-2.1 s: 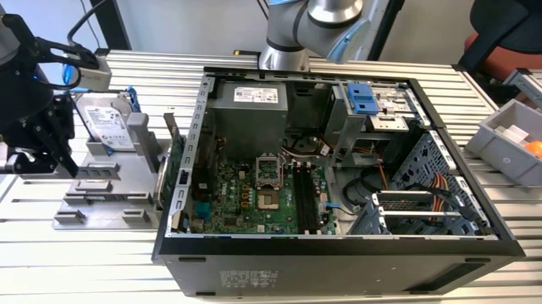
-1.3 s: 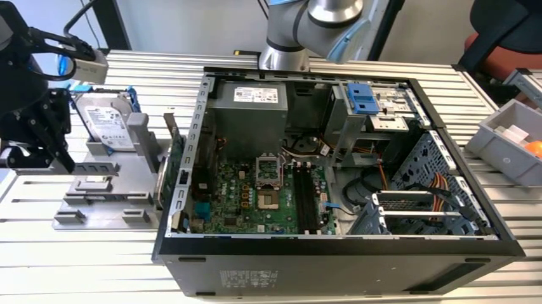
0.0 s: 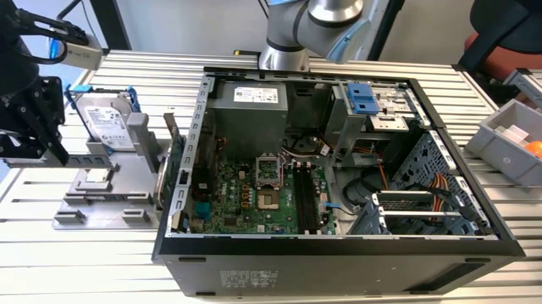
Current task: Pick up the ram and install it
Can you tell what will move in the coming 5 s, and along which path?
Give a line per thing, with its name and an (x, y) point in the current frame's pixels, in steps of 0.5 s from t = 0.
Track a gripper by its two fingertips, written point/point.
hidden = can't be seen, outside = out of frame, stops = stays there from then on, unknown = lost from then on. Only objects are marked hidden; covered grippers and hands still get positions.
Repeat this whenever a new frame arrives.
blue RAM stick: (58, 161) (56, 158) (53, 155) (51, 151) (48, 148) (46, 146) (44, 144) (46, 144) (54, 144) (64, 144) (72, 144)
gripper: (59, 161)/(59, 161) (57, 158)/(57, 158) (54, 155)/(54, 155) (52, 152)/(52, 152) (49, 148)/(49, 148) (46, 145)/(46, 145) (45, 143)/(45, 143) (45, 143)/(45, 143) (54, 143)/(54, 143) (64, 143)/(64, 143) (74, 143)/(74, 143)

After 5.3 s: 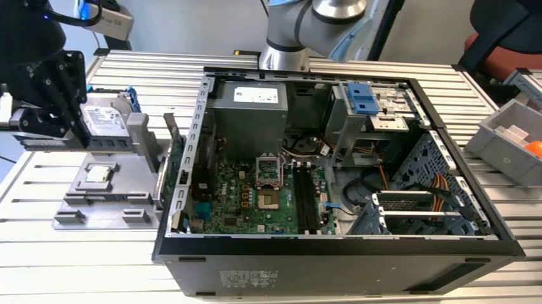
blue RAM stick: (77, 144) (85, 144) (94, 144) (103, 144) (109, 144) (114, 144) (119, 144) (123, 144) (128, 144) (135, 144) (142, 144)
gripper: (79, 143)/(79, 143) (89, 144)/(89, 144) (98, 144)/(98, 144) (107, 144)/(107, 144) (115, 144)/(115, 144) (120, 144)/(120, 144) (120, 144)/(120, 144) (123, 144)/(123, 144) (130, 144)/(130, 144) (137, 144)/(137, 144) (146, 144)/(146, 144)

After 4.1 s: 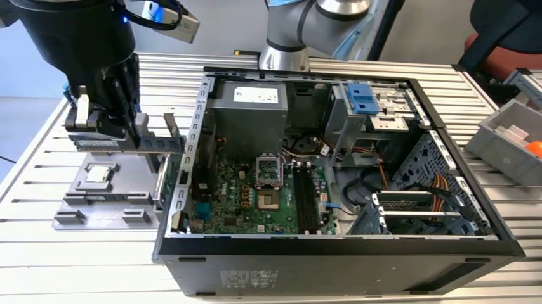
blue RAM stick: (129, 144) (136, 144) (144, 144) (151, 144) (159, 144) (166, 144) (174, 144) (181, 145) (187, 145) (193, 145) (198, 145)
gripper: (131, 144)/(131, 144) (139, 144)/(139, 144) (147, 144)/(147, 144) (155, 144)/(155, 144) (163, 144)/(163, 144) (171, 145)/(171, 145) (178, 145)/(178, 145) (185, 145)/(185, 145) (191, 145)/(191, 145) (197, 145)/(197, 145) (202, 145)/(202, 145)

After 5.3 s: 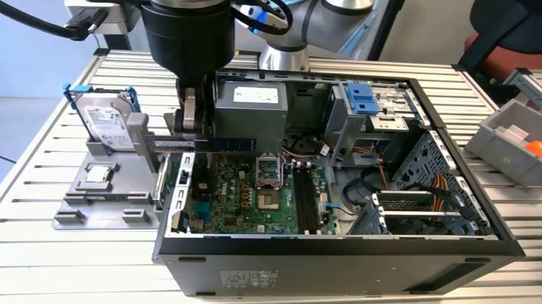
blue RAM stick: (202, 145) (206, 145) (212, 145) (217, 145) (223, 145) (228, 145) (234, 145) (239, 145) (244, 145) (249, 145) (255, 145)
gripper: (205, 145)/(205, 145) (210, 145)/(210, 145) (215, 145)/(215, 145) (220, 145)/(220, 145) (225, 145)/(225, 145) (231, 145)/(231, 145) (237, 145)/(237, 145) (242, 145)/(242, 145) (247, 145)/(247, 145) (252, 146)/(252, 146) (258, 146)/(258, 146)

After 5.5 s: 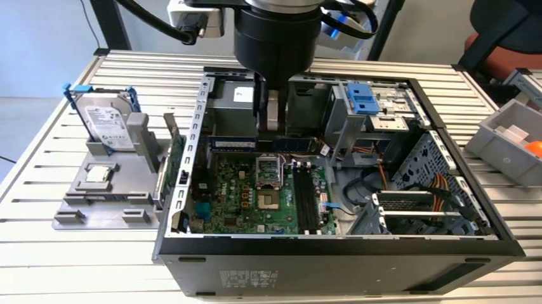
blue RAM stick: (261, 145) (266, 145) (272, 145) (278, 145) (283, 145) (287, 145) (289, 145) (291, 145) (293, 145) (298, 145) (302, 144)
gripper: (263, 146)/(263, 146) (269, 146)/(269, 146) (275, 146)/(275, 146) (281, 146)/(281, 146) (286, 146)/(286, 146) (289, 146)/(289, 146) (292, 146)/(292, 146) (293, 146)/(293, 146) (296, 146)/(296, 146) (300, 146)/(300, 146) (304, 146)/(304, 146)

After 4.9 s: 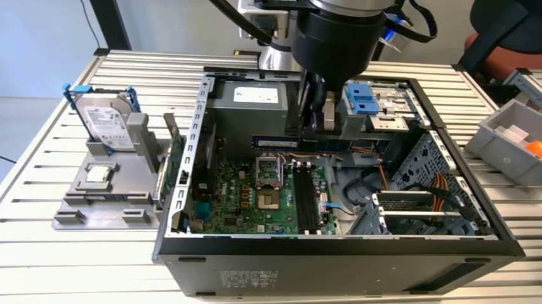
blue RAM stick: (302, 144) (305, 144) (310, 143) (317, 142) (324, 141) (330, 139) (335, 137) (338, 134) stops
gripper: (304, 146)/(304, 146) (307, 146)/(307, 146) (313, 145)/(313, 145) (320, 145)/(320, 145) (328, 144)/(328, 144) (334, 143)/(334, 143) (336, 138)/(336, 138) (339, 136)/(339, 136) stops

